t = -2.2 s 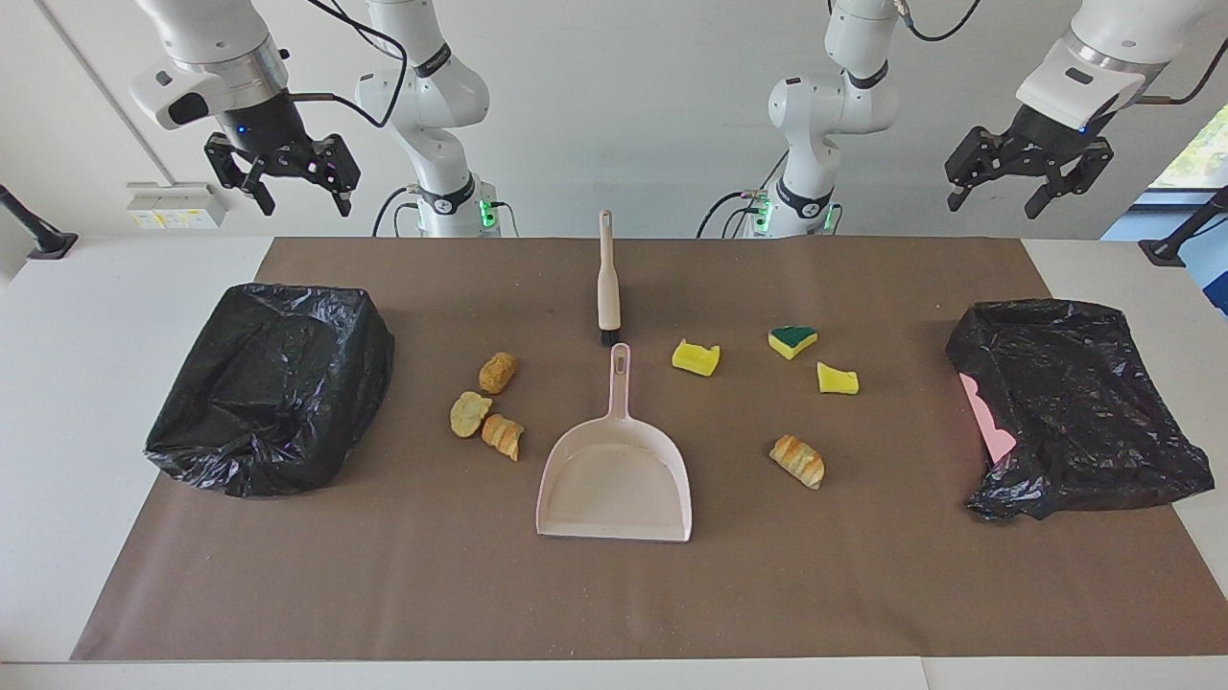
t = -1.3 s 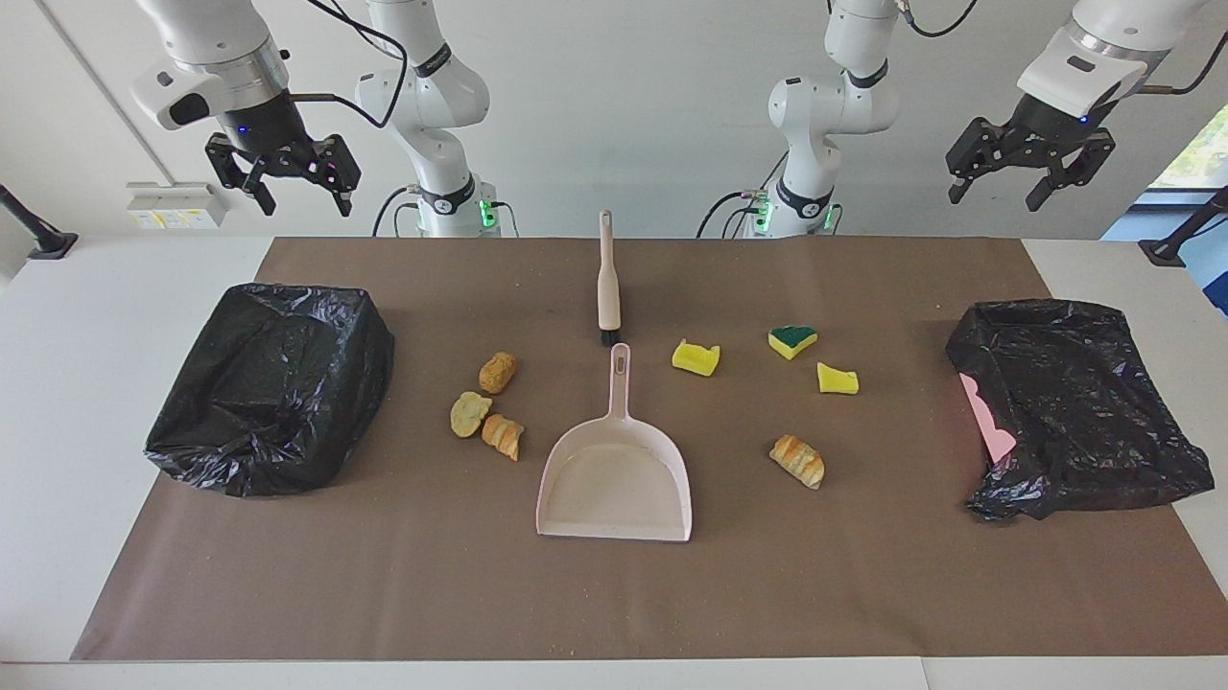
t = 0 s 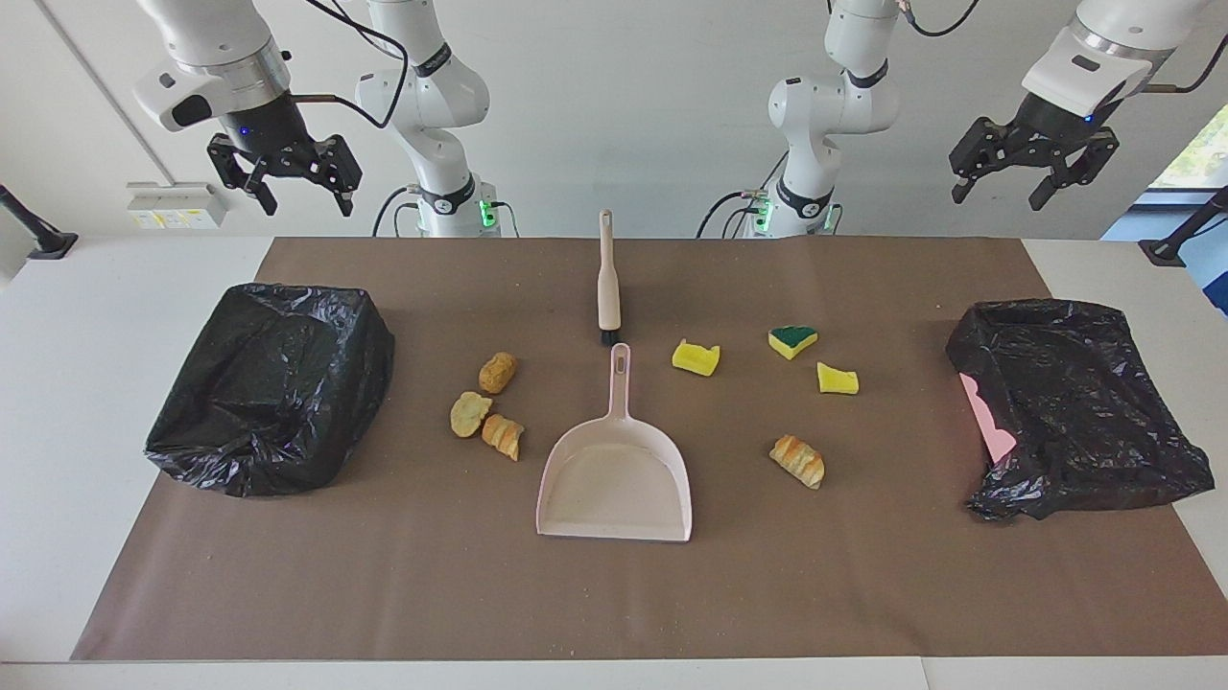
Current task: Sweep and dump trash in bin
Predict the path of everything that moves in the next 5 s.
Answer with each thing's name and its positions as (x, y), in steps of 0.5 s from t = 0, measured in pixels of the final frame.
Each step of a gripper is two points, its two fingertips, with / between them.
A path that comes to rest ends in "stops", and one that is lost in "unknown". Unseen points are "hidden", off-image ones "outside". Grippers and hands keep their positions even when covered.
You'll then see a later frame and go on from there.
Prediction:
beige hand brush: (608, 284) (608, 284) (608, 284) (608, 284) (608, 284) (608, 284) (608, 284) (608, 284) (608, 284) (637, 286) (722, 311)
robot's left gripper: (960, 194)/(1032, 200) (952, 193)/(1023, 200) (918, 185)/(988, 194) (820, 193)/(883, 202) (699, 216)/(754, 223) (622, 222)/(670, 227) (592, 242)/(636, 245) (588, 239)/(629, 242) (601, 242)/(613, 242) (627, 237)/(640, 236) (717, 252)/(731, 251)
robot's right gripper: (276, 211)/(346, 212) (276, 211)/(347, 212) (276, 211)/(347, 212) (277, 211)/(347, 212) (277, 211)/(347, 213) (276, 211)/(346, 213) (278, 204)/(348, 204) (290, 208)/(358, 206) (290, 207)/(358, 206) (291, 209)/(359, 208) (360, 256)/(427, 253)

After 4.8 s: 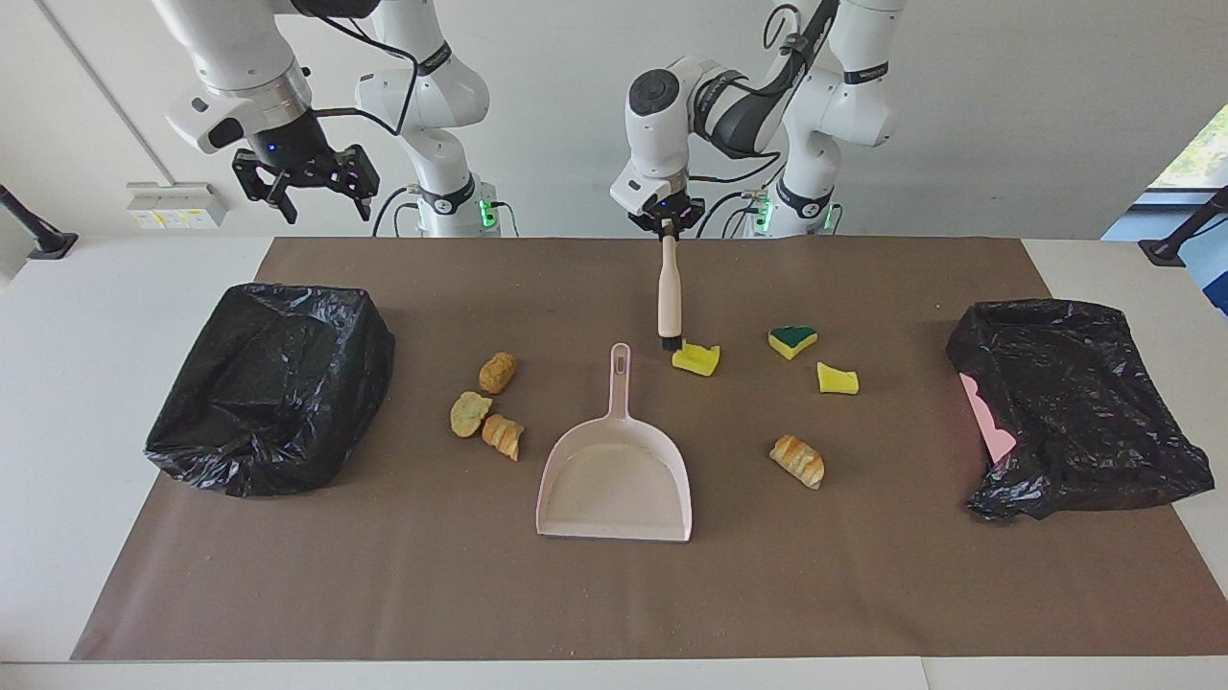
beige hand brush: (670, 289) (783, 337) (860, 410) (878, 471) (866, 472) (826, 452) (778, 408) (812, 341) (862, 334) (854, 320) (836, 315)
pink dustpan: (614, 466) (614, 466) (614, 466) (614, 466) (614, 466) (616, 466) (634, 469) (618, 422) (595, 376) (596, 350) (600, 347)
striped croissant: (796, 460) (796, 460) (796, 460) (796, 460) (796, 460) (786, 446) (747, 398) (732, 372) stops
robot's left gripper: (672, 241)/(685, 240) (775, 278)/(789, 279) (859, 344)/(875, 347) (884, 406)/(900, 410) (875, 407)/(891, 414) (852, 390)/(864, 399) (813, 331)/(823, 341) (840, 279)/(854, 286) (879, 280)/(893, 280) (837, 265)/(850, 261) (782, 279)/(794, 276)
robot's right gripper: (303, 224)/(371, 221) (430, 300)/(493, 302) (537, 345)/(594, 349) (589, 370)/(643, 372) (594, 376)/(644, 376) (607, 381)/(624, 381) (605, 380)/(623, 375) (555, 346)/(572, 337) (510, 309)/(522, 297) (504, 314)/(510, 299) (519, 319)/(524, 306)

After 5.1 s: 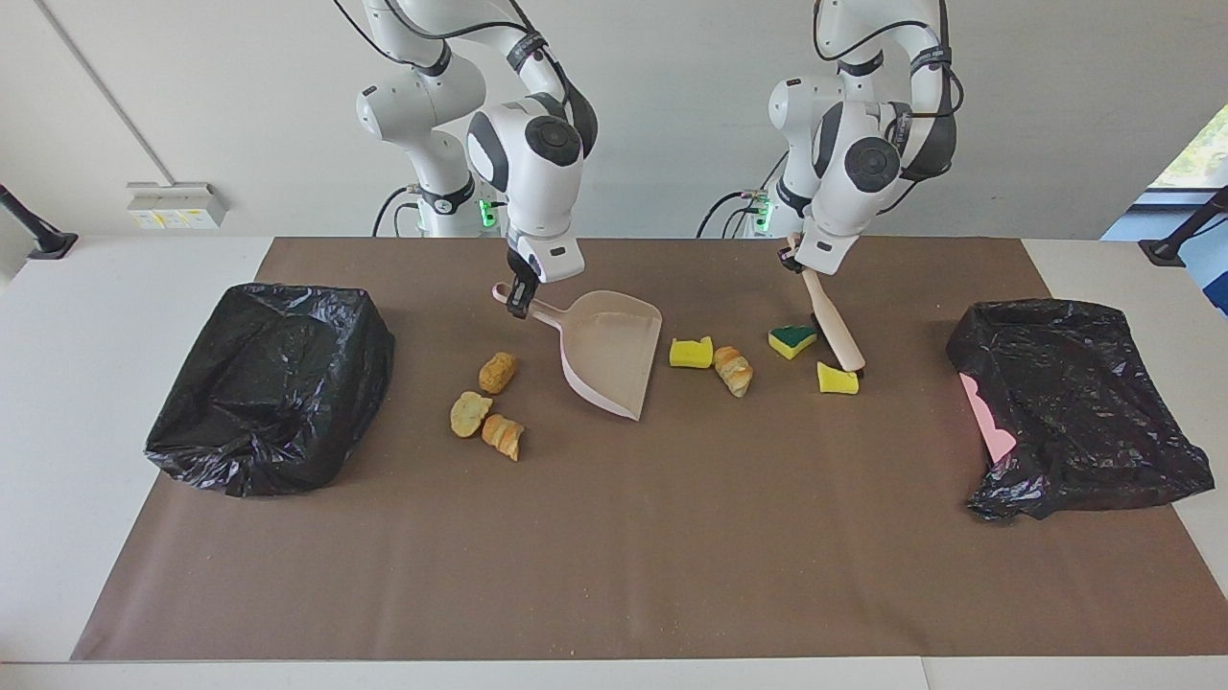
beige hand brush: (831, 314) (736, 339) (658, 318) (645, 309) (680, 313) (687, 300) (642, 269) (632, 247) stops
pink dustpan: (601, 349) (608, 351) (608, 351) (608, 351) (605, 351) (565, 347) (395, 330) (270, 315) (235, 320) (221, 319) (209, 320)
notched yellow sponge piece: (691, 353) (676, 349) (603, 350) (593, 355) (590, 354) (544, 349) (364, 332) (235, 313) (211, 321) (225, 330) (235, 331)
green and yellow sponge piece: (792, 341) (711, 337) (630, 326) (611, 324) (619, 328) (583, 324) (430, 302) (309, 292) (279, 297) (274, 296) (284, 303)
small yellow sponge piece: (837, 380) (729, 397) (639, 387) (626, 387) (622, 387) (577, 388) (398, 376) (260, 361) (245, 364) (275, 363) (298, 365)
striped croissant: (731, 370) (712, 368) (631, 358) (616, 357) (613, 360) (572, 357) (403, 338) (275, 322) (250, 329) (265, 330) (272, 334)
robot's left gripper: (767, 285)/(780, 282) (708, 295)/(721, 294) (645, 270)/(657, 271) (637, 258)/(650, 259) (663, 262)/(676, 261) (666, 248)/(678, 247) (622, 223)/(634, 222) (616, 206)/(628, 205) (619, 208)/(630, 207) (607, 223)/(645, 222) (650, 300)/(702, 297)
robot's right gripper: (522, 323)/(527, 310) (529, 324)/(534, 311) (529, 324)/(534, 311) (529, 324)/(534, 311) (528, 323)/(534, 311) (469, 308)/(477, 295) (291, 282)/(306, 268) (170, 256)/(189, 243) (121, 265)/(136, 251) (103, 280)/(113, 264) (87, 288)/(92, 271)

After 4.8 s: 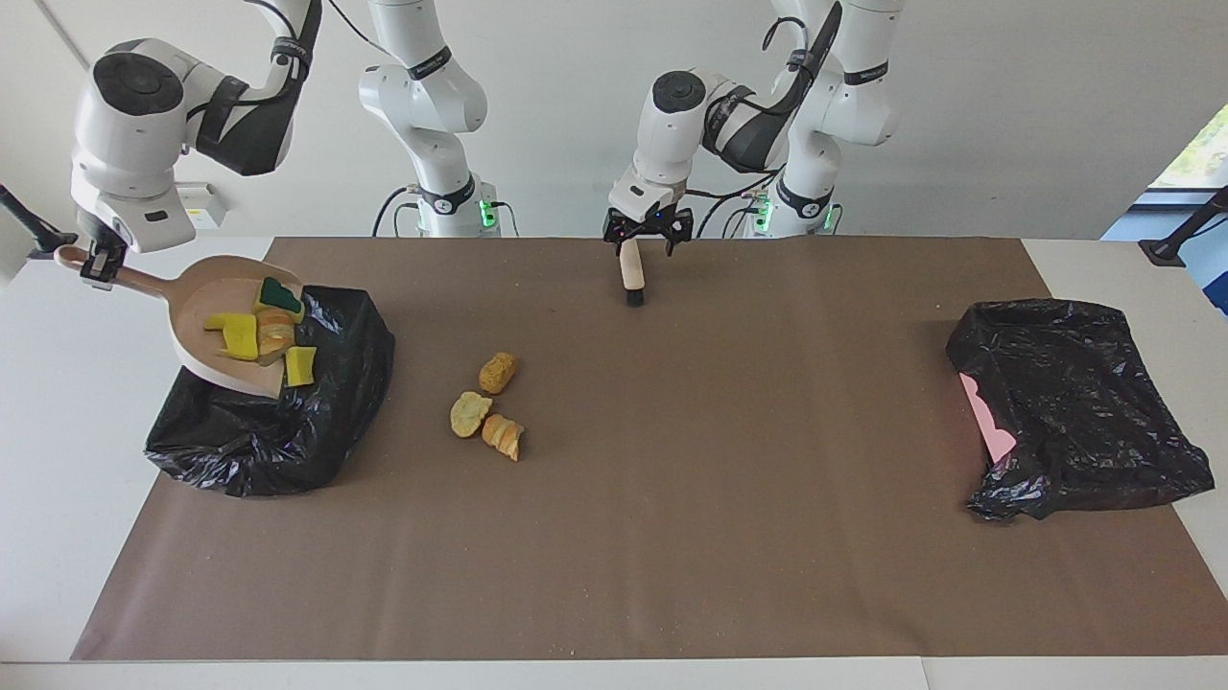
pink dustpan: (217, 322) (192, 316) (164, 284) (165, 280) (244, 277) (335, 316) (449, 367) (519, 404) (626, 441) (664, 458) (662, 461)
notched yellow sponge piece: (234, 333) (238, 326) (255, 315) (255, 314) (268, 331) stops
green and yellow sponge piece: (278, 299) (295, 310) (310, 310) stops
robot's left gripper: (631, 273)/(680, 272) (727, 317)/(786, 316) (815, 278)/(879, 277) (868, 273)/(930, 272) (944, 244)/(1008, 247) (972, 217)/(1039, 221) (968, 219)/(1036, 223) (956, 217)/(1027, 222) (946, 216)/(1017, 221) stops
robot's right gripper: (98, 287)/(104, 270) (76, 285)/(80, 267) (45, 248)/(49, 230) (53, 226)/(58, 208) (124, 215)/(134, 199) (234, 250)/(248, 239) (382, 280)/(403, 275) (519, 324)/(539, 322) (612, 354)/(631, 353) (641, 373)/(659, 372) (632, 378)/(655, 376)

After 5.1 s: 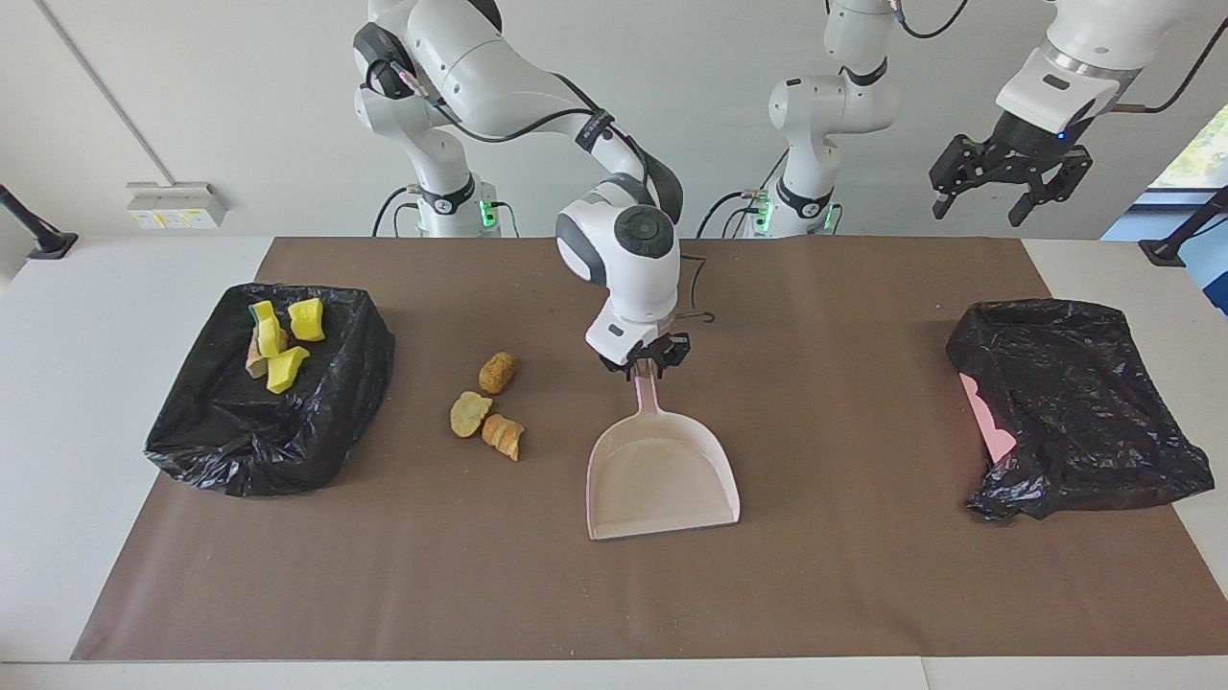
beige hand brush: (629, 247) (629, 247) (629, 247) (629, 247) (629, 247) (629, 247) (629, 247) (627, 248) (626, 249) (585, 253) (502, 293)
pink dustpan: (660, 462) (660, 462) (660, 462) (660, 462) (660, 462) (660, 462) (660, 462) (660, 462) (660, 462) (668, 454) (662, 434)
robot's left gripper: (944, 214)/(1015, 220) (942, 213)/(1013, 219) (928, 210)/(999, 217) (870, 226)/(940, 234) (731, 294)/(793, 302) (644, 356)/(699, 359) (629, 380)/(681, 380) (620, 386)/(669, 386) (641, 393)/(659, 393) (674, 386)/(693, 388) (703, 360)/(718, 370)
robot's right gripper: (629, 378)/(657, 375) (613, 327)/(667, 323) (605, 230)/(655, 225) (595, 200)/(639, 194) (610, 219)/(652, 215) (602, 210)/(643, 206) (602, 208)/(642, 205) (608, 213)/(631, 211) (609, 213)/(621, 212) (569, 205)/(582, 204) (510, 235)/(524, 236)

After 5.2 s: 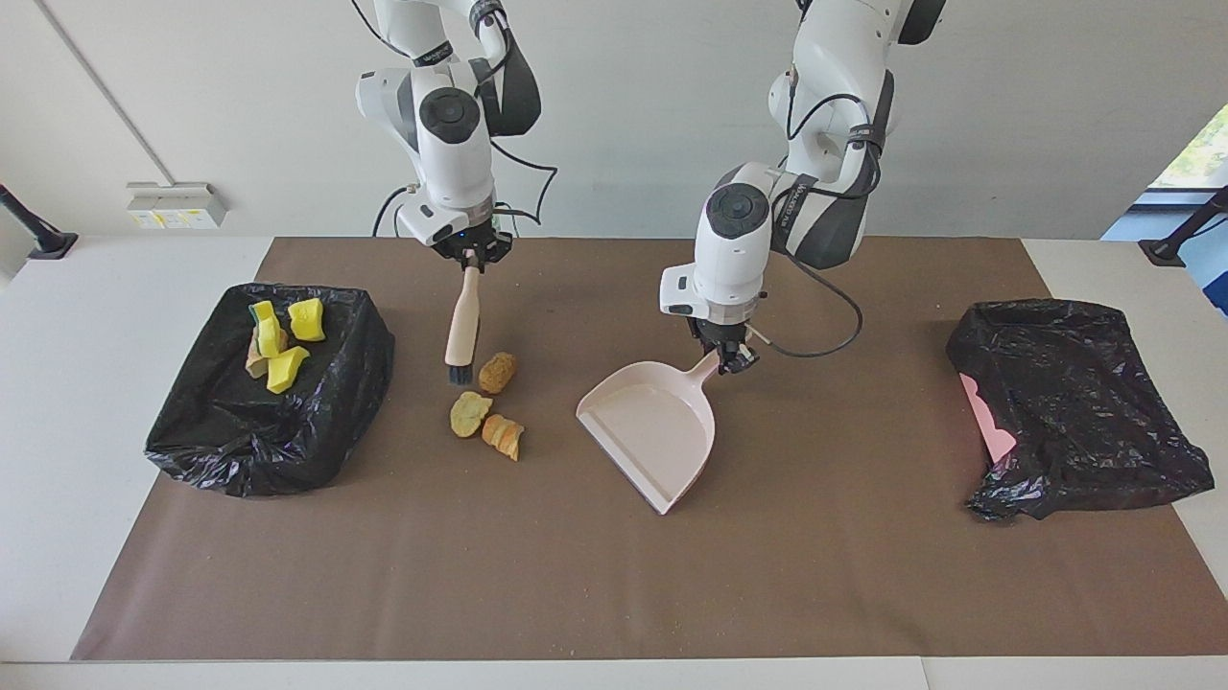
beige hand brush: (464, 318) (453, 346) (459, 401) (533, 384) (583, 358) (570, 339) (503, 320) (494, 314) (549, 304) (560, 296) (547, 295)
pink dustpan: (654, 424) (645, 410) (622, 374) (622, 374) (624, 374) (624, 374) (621, 365) (621, 359) (622, 358) (631, 363) (639, 368)
brown oval bread roll: (497, 372) (497, 372) (502, 368) (517, 357) (518, 355) (518, 355) (518, 355) (531, 353) (575, 344) (601, 345) (604, 351)
pale yellow bread piece: (468, 412) (469, 412) (488, 405) (554, 378) (605, 355) (626, 350) (623, 343) (623, 337) (625, 337) (634, 343) (641, 349)
small croissant piece: (503, 435) (503, 435) (516, 433) (576, 413) (639, 376) (639, 378) (634, 370) (632, 365) (634, 364) (644, 370) (652, 376)
robot's left gripper: (711, 359)/(724, 372) (700, 335)/(710, 349) (685, 326)/(694, 339) (687, 327)/(696, 340) (688, 328)/(696, 341) (687, 327)/(695, 340) (685, 322)/(692, 335) (687, 319)/(694, 332) (688, 320)/(695, 333) (717, 333)/(724, 347) (837, 320)/(846, 335)
robot's right gripper: (475, 263)/(489, 264) (422, 323)/(437, 323) (432, 350)/(446, 348) (503, 329)/(516, 325) (566, 300)/(578, 295) (499, 266)/(513, 266) (475, 260)/(488, 261) (509, 262)/(522, 260) (565, 248)/(577, 244) (539, 237)/(553, 235) (581, 205)/(595, 205)

